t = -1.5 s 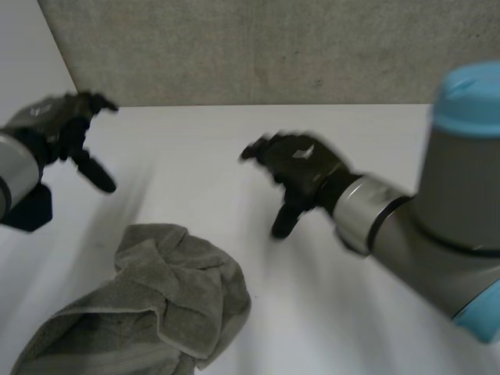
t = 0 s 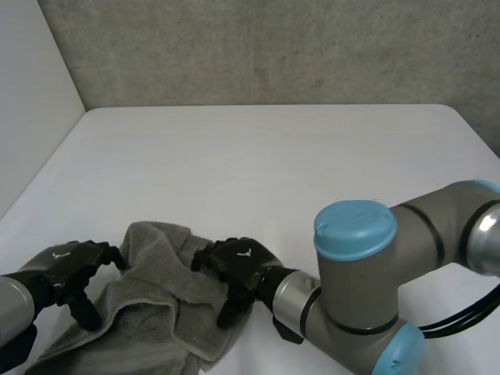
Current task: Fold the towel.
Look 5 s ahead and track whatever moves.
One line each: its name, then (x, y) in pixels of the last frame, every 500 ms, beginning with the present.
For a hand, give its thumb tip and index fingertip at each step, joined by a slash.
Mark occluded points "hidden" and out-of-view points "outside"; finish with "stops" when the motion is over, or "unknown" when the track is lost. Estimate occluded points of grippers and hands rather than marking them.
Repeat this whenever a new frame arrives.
gray towel: (152, 309) (176, 278) (199, 247) (223, 220) (247, 211) (255, 212) (253, 214) (253, 214) (253, 213) (262, 216) (268, 216)
left hand: (95, 324)/(124, 268) (100, 288)/(124, 246) (106, 251)/(124, 225) (117, 224)/(129, 210) (146, 235)/(156, 222) (150, 236)/(159, 207) (137, 248)/(148, 205) (135, 253)/(146, 207) (136, 256)/(148, 208) (138, 285)/(154, 236) (137, 279)/(153, 249)
right hand: (223, 324)/(195, 268) (248, 261)/(226, 215) (273, 197)/(256, 162) (299, 155)/(286, 128) (333, 202)/(312, 169) (375, 222)/(351, 178) (385, 222)/(359, 187) (371, 223)/(350, 198) (374, 198)/(358, 181) (413, 213)/(401, 199) (428, 226)/(418, 214)

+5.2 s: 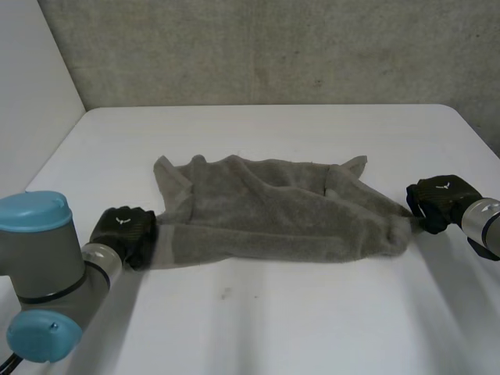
gray towel: (269, 214) (271, 213) (272, 213) (274, 213) (275, 213) (276, 212) (277, 211) (269, 182) (264, 179) (263, 161) (270, 101)
left hand: (136, 265)/(152, 248) (138, 263)/(154, 243) (139, 261)/(156, 237) (141, 257)/(157, 233) (142, 253)/(158, 230) (144, 243)/(158, 223) (147, 231)/(160, 215) (97, 166)/(110, 145) (93, 153)/(104, 136) (103, 139)/(112, 126) (107, 110)/(115, 95)
right hand: (425, 227)/(416, 216) (424, 229)/(414, 217) (422, 231)/(413, 219) (421, 234)/(411, 221) (420, 236)/(409, 223) (419, 239)/(407, 225) (419, 241)/(406, 227) (454, 193)/(443, 178) (455, 150)/(445, 139) (447, 112)/(436, 102) (444, 114)/(430, 96)

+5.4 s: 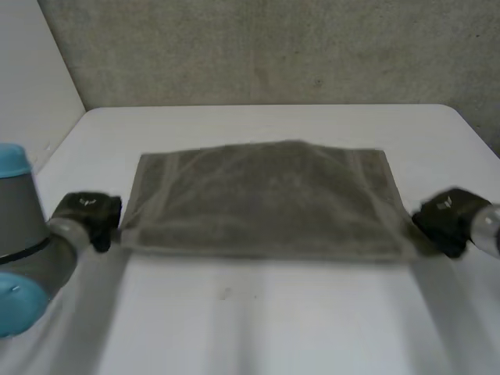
gray towel: (271, 203) (268, 211) (265, 218) (263, 223) (273, 225) (280, 228) (281, 231) (274, 238) (280, 234) (248, 240) (249, 240)
left hand: (102, 248)/(115, 232) (110, 226)/(124, 197) (118, 205)/(134, 161) (124, 201)/(135, 143) (130, 216)/(135, 151) (135, 222)/(139, 155) (137, 225)/(141, 158) (174, 219)/(184, 147) (214, 262)/(223, 197) (188, 202)/(191, 126) (217, 207)/(223, 132)
right hand: (448, 252)/(421, 230) (437, 222)/(412, 190) (425, 192)/(402, 151) (418, 201)/(394, 149) (438, 234)/(418, 197) (375, 236)/(354, 211) (248, 233)/(216, 204) (293, 228)/(257, 165) (365, 249)/(348, 221) (274, 224)/(251, 185) (283, 232)/(256, 163)

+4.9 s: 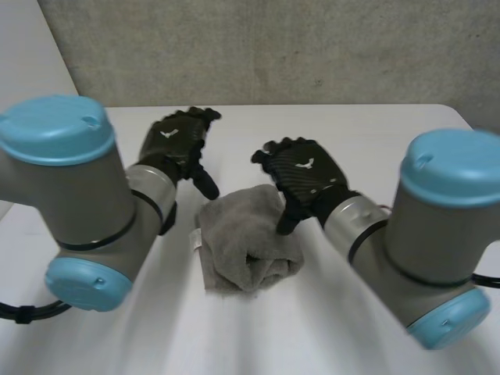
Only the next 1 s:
gray towel: (248, 240) (250, 242) (241, 249)
left hand: (213, 195)/(220, 116) (230, 253)/(237, 195) (204, 277)/(209, 216)
right hand: (283, 230)/(254, 159) (286, 239)/(262, 179) (277, 266)/(255, 211)

